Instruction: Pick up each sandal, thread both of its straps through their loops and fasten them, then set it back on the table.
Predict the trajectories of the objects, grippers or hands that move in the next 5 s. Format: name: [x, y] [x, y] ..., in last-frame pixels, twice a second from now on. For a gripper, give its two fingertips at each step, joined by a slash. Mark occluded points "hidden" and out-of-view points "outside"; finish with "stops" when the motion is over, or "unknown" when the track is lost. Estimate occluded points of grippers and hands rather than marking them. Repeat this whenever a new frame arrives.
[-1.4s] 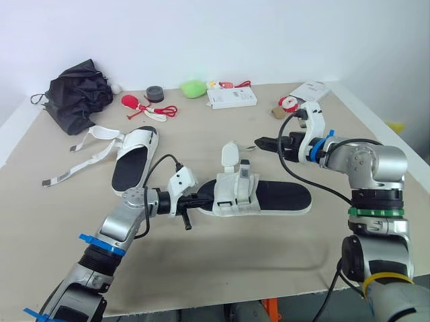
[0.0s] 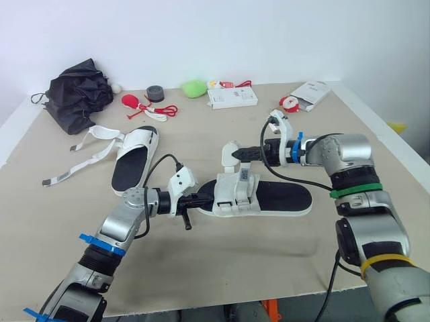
white and black sandal: [251, 193] [248, 193] [245, 194] [242, 194] [241, 193] [239, 193] [241, 193] [242, 194] [244, 195] [246, 196] [248, 197]
white and black sandal: [133, 158] [129, 159] [125, 161] [123, 161] [121, 162] [120, 162] [121, 162] [124, 161] stops
left gripper: [214, 201]/[213, 197] [211, 202]/[210, 198] [208, 203]/[207, 199] [206, 204]/[205, 200] [205, 204]/[204, 201] [203, 205]/[203, 201] [205, 204]/[204, 201] [207, 203]/[206, 200] [208, 204]/[207, 200] stops
right gripper: [232, 154]/[234, 156] [222, 145]/[224, 148] [212, 136]/[214, 141] [205, 134]/[207, 138] [200, 136]/[203, 139] [196, 138]/[198, 141] [198, 139]/[200, 139] [201, 138]/[204, 137] [207, 136]/[206, 142] [213, 133]/[208, 148] [221, 141]/[214, 158]

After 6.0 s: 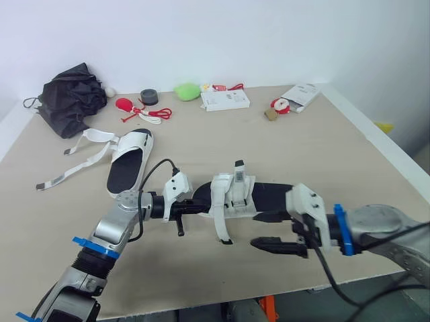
right gripper: [251, 242]/[253, 218] [223, 246]/[232, 231] [221, 237]/[225, 229] [220, 219]/[221, 217] [219, 203]/[221, 201] [218, 210]/[220, 208] [216, 213]/[218, 210] [213, 202]/[220, 192] [211, 191]/[220, 180] [213, 189]/[216, 187] [214, 205]/[216, 202]

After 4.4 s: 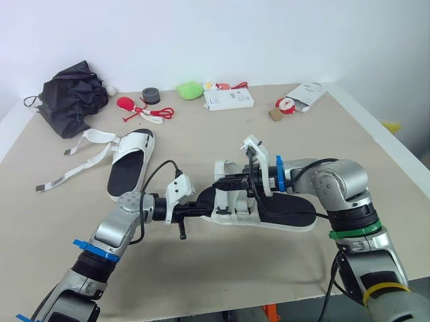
right gripper: [212, 185]/[216, 183] [214, 205]/[216, 202] [213, 207]/[215, 204] [213, 209]/[215, 207] [212, 211]/[216, 206] [220, 211]/[228, 193] [227, 222]/[233, 204] [224, 230]/[233, 212] [223, 228]/[233, 211] [218, 224]/[229, 210] [213, 221]/[226, 210]

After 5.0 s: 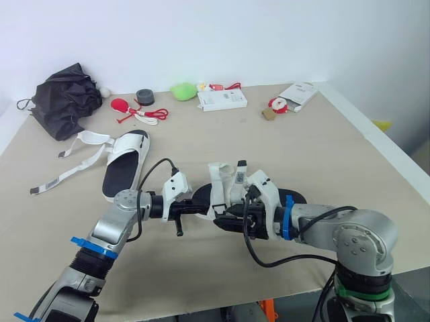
left gripper: [209, 208]/[208, 205] [212, 209]/[211, 205] [212, 209]/[211, 205] [212, 208]/[211, 205] [212, 208]/[211, 205] [214, 209]/[214, 206] [214, 209]/[214, 205] [215, 208]/[214, 205] [215, 208]/[215, 205] [215, 201]/[214, 198] [212, 183]/[211, 180]
right gripper: [213, 221]/[226, 210] [207, 232]/[219, 222] [209, 224]/[219, 215] [207, 226]/[218, 216] [212, 220]/[217, 217] [217, 235]/[220, 232] [212, 226]/[215, 222] [214, 191]/[216, 188] [217, 180]/[220, 174] [228, 181]/[233, 171] [254, 191]/[261, 173]

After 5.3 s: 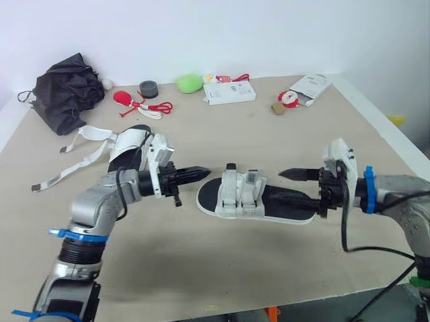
white and black sandal: [253, 199] [256, 198] [255, 198] [275, 182] [311, 153] [312, 155] [307, 155] [310, 155] [312, 156] stops
white and black sandal: [127, 159] [131, 157] [131, 157] [130, 157] [128, 157] [130, 157] [127, 158] [129, 157] [132, 156] [133, 155] [171, 168]
left gripper: [211, 172]/[209, 170] [182, 193]/[180, 191] [181, 186]/[179, 184] [177, 173]/[174, 171] [178, 167]/[175, 166] [171, 167]/[166, 164] [157, 166]/[141, 158] [155, 158]/[134, 149] [164, 146]/[138, 140] [153, 143]/[144, 140] [191, 164]/[182, 160]
right gripper: [269, 197]/[278, 174] [248, 228]/[267, 203] [241, 209]/[262, 198] [254, 182]/[275, 171] [285, 147]/[305, 137] [276, 168]/[297, 151] [232, 189]/[246, 162] [214, 186]/[227, 157] [215, 182]/[228, 154] [218, 179]/[233, 152] [229, 174]/[245, 148]

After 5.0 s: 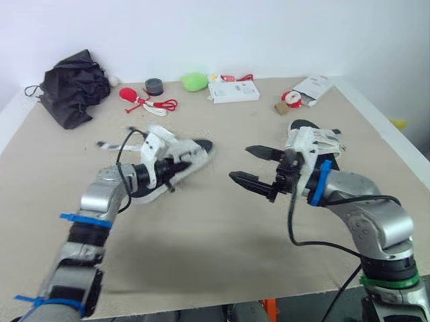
white and black sandal: [315, 155] [314, 155] [315, 156] [313, 156] [311, 156] [309, 156] [307, 156] stops
white and black sandal: [171, 168] [199, 197] [206, 188] [205, 189] [203, 191] [202, 192] [201, 193] stops
left gripper: [191, 164]/[182, 160] [208, 210]/[201, 202] [222, 204]/[213, 199] [221, 205]/[209, 197] [220, 206]/[206, 195] [214, 201]/[200, 189] [192, 175]/[183, 169] [175, 154]/[170, 152] [179, 151]/[171, 149] [184, 152]/[176, 150] [201, 177]/[197, 174]
right gripper: [229, 174]/[245, 148] [259, 178]/[275, 156] [262, 192]/[275, 172] [252, 192]/[260, 178] [242, 193]/[246, 184] [234, 193]/[234, 189] stops

